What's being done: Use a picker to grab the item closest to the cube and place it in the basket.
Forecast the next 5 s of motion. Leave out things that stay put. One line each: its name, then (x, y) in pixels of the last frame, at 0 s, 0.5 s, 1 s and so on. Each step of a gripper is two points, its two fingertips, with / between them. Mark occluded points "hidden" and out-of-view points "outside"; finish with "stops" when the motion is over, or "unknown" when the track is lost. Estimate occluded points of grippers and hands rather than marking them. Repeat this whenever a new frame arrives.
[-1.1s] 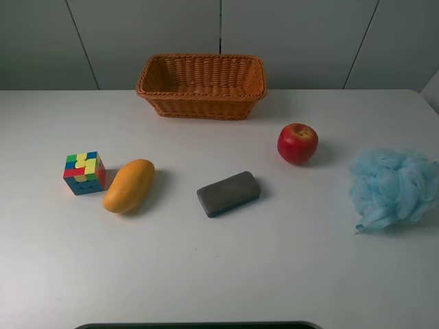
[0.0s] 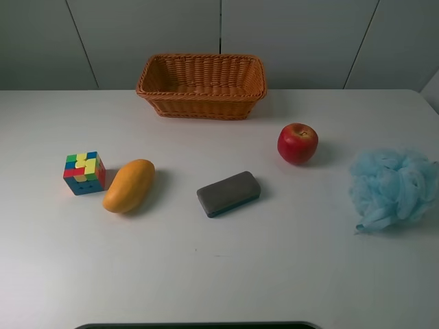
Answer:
yellow-orange mango: (129, 186) (129, 186) (129, 186) (129, 186) (129, 186) (130, 187) (131, 188) (136, 157) (157, 68) (183, 32) (201, 66)
black robot gripper: outside outside (90, 121)/(140, 122) (107, 163)/(152, 166) (108, 186)/(152, 190) (109, 196)/(148, 199) (112, 196)/(147, 198) (117, 166)/(153, 166) (137, 76)/(175, 74) (167, 39)/(197, 41) (188, 77)/(211, 82)

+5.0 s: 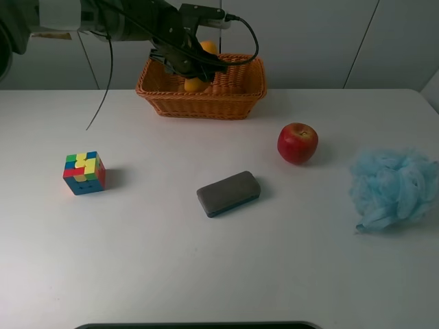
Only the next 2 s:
yellow-orange mango: (201, 66) (200, 80) (195, 82) stops
black robot gripper: (188, 77)/(211, 82) (167, 64)/(208, 70) (158, 43)/(198, 47) outside outside

